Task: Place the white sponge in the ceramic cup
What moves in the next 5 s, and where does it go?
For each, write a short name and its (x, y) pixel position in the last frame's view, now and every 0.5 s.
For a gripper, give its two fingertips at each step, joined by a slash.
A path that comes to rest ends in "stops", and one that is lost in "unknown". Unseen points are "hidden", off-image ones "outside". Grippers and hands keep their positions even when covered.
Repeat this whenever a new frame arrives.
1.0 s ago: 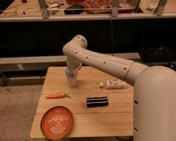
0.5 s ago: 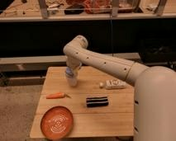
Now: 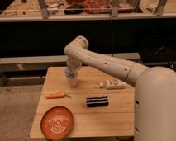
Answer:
robot's right gripper: (72, 71)/(71, 70) (72, 71)/(71, 70) (72, 71)/(71, 70) (72, 71)/(71, 69) (72, 70)/(71, 69) (72, 71)/(70, 68) (72, 71)/(70, 68) (74, 73)/(68, 66) (73, 72)/(69, 67) (75, 73)/(68, 65) (75, 74)/(67, 64)

